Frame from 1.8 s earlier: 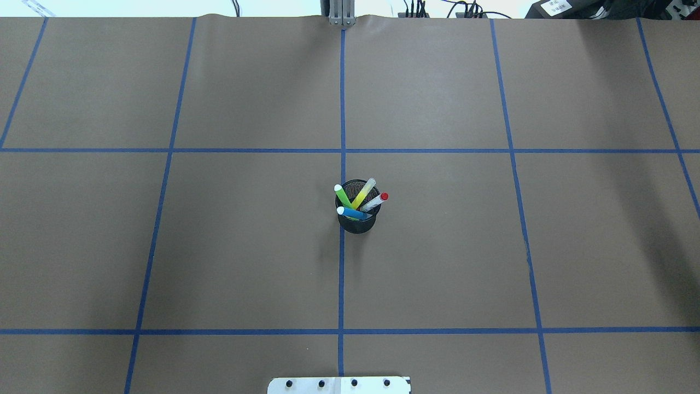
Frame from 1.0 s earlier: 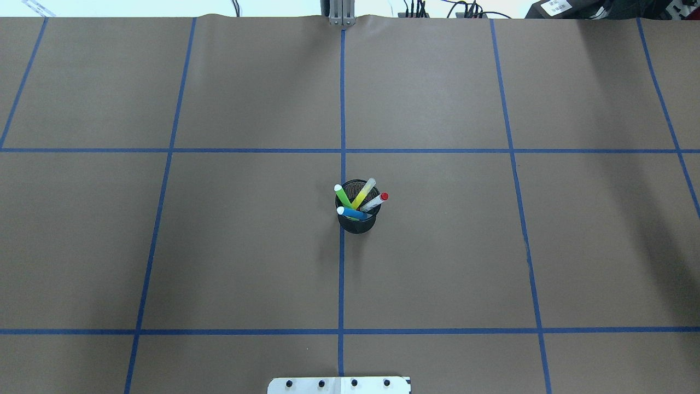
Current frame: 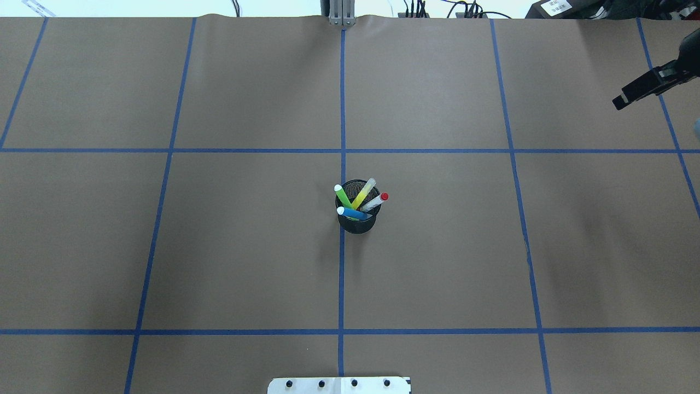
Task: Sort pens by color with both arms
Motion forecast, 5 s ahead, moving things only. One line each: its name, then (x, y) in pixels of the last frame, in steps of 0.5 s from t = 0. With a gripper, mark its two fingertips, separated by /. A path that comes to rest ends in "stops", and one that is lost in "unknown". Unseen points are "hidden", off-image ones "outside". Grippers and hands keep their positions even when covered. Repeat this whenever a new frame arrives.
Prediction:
robot's right gripper: (597, 105)/(632, 91) (519, 118)/(561, 100) (441, 132)/(491, 120) (379, 130)/(432, 123) (337, 146)/(388, 139) (329, 167)/(378, 159) (329, 195)/(375, 184) (321, 209)/(364, 197) (318, 209)/(356, 196) (326, 212)/(360, 199) (330, 219)/(360, 207)

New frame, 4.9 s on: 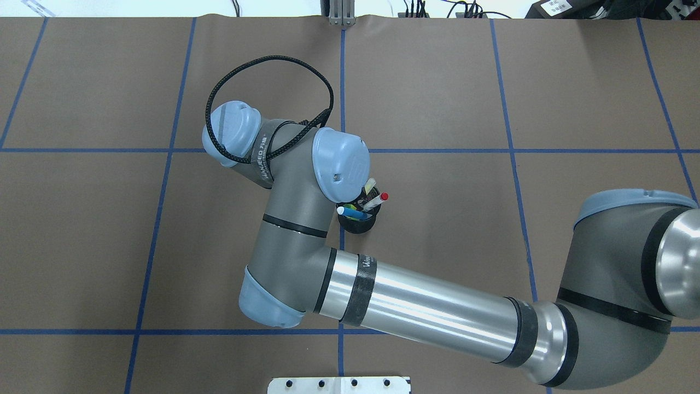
robot's right gripper: (328, 218)/(359, 206) (333, 219)/(358, 209) (335, 217)/(356, 209) (340, 219)/(359, 211) (337, 216)/(356, 208) (339, 213)/(354, 207) (341, 212)/(352, 208) (343, 212)/(351, 209) (342, 210)/(350, 207) (339, 201)/(347, 198) (342, 195)/(352, 192)

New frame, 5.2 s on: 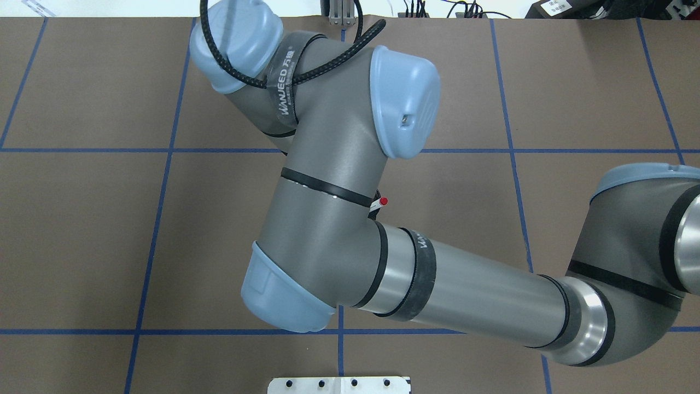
blue pen: hidden hidden (401, 76) (429, 57) (433, 53) hidden hidden hidden (428, 115) stops
robot's left gripper: outside outside outside outside/(25, 104) (102, 116)/(147, 101) (183, 126)/(233, 109) (202, 128)/(253, 112) (206, 128)/(257, 112) (208, 128)/(258, 113) (217, 124)/(267, 107) (246, 124)/(295, 101)
robot's right gripper: (343, 187)/(354, 184) (362, 133)/(374, 130) (399, 72)/(410, 69) (430, 48)/(440, 46) (433, 44)/(442, 43) (436, 56)/(443, 54) (433, 74)/(440, 73) (430, 79)/(438, 78) (428, 84)/(444, 82) (435, 96)/(472, 91) (481, 93)/(518, 86)

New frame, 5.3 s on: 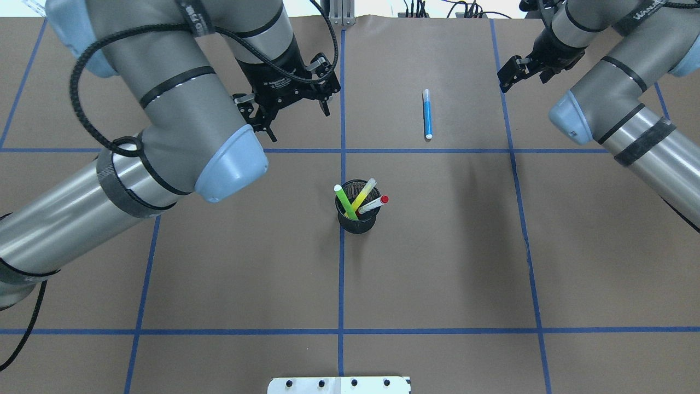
robot's left gripper: (273, 136)/(322, 113) (319, 154)/(363, 131) (344, 174)/(383, 152) (351, 193)/(388, 172) (358, 207)/(392, 188) (363, 209)/(392, 194) (364, 211)/(388, 197) (362, 212)/(385, 200) (361, 213)/(379, 203) (359, 216)/(370, 210) (356, 218)/(368, 212)
robot's right gripper: (502, 89)/(539, 80) (517, 81)/(553, 74) (521, 82)/(558, 76) stops

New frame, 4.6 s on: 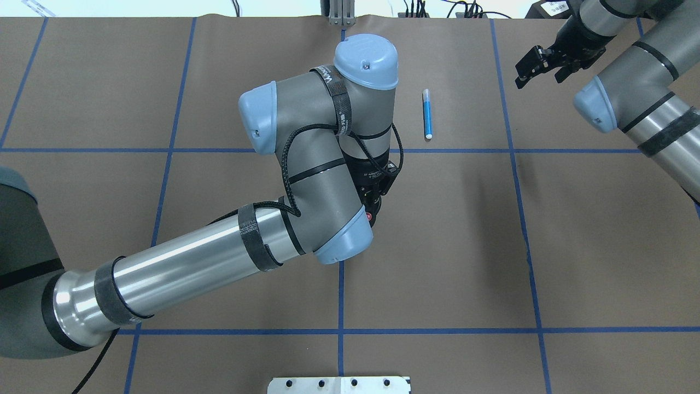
white marker with red cap: (362, 214) (361, 214) (360, 214) (359, 214) (359, 214) (359, 214) (359, 214) (359, 214) (361, 216) (369, 220) (376, 221)
robot's left gripper: (357, 217)/(369, 211) (355, 219)/(367, 212) (353, 219)/(366, 214) (353, 219)/(366, 215) (353, 219)/(366, 215) (353, 224)/(367, 221) (356, 227)/(367, 225) (358, 228)/(367, 226) (360, 230)/(369, 229) (367, 236)/(377, 234) (377, 239)/(388, 237)

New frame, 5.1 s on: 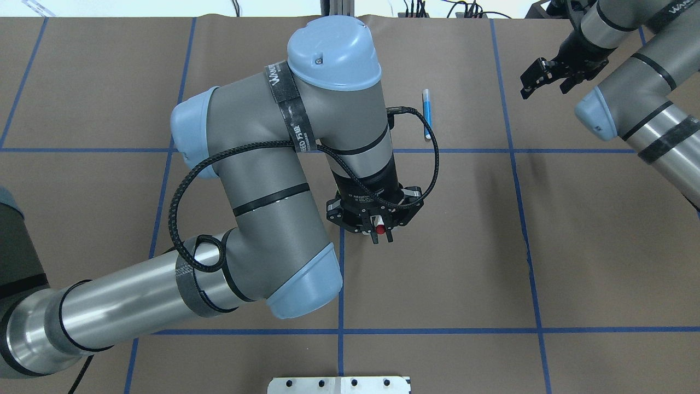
white marker with red cap: (376, 221) (377, 186) (387, 140) (395, 107) hidden hidden hidden (401, 125) stops
robot's left gripper: (378, 238)/(388, 236) (376, 200)/(386, 199) (384, 146)/(393, 145) (395, 114)/(403, 113) (400, 112)/(408, 112) (399, 118)/(407, 117) (400, 115)/(408, 115) (397, 117)/(424, 117) (400, 110)/(436, 109) (367, 100)/(406, 100) (301, 108)/(339, 110)
robot's right gripper: (524, 96)/(560, 91) (528, 99)/(564, 94) (539, 102)/(575, 98) (551, 98)/(588, 95) (560, 84)/(598, 83) (563, 80)/(601, 79) (562, 79)/(600, 79) (562, 78)/(600, 77) (541, 75)/(580, 77) (496, 78)/(536, 83) (442, 79)/(485, 86)

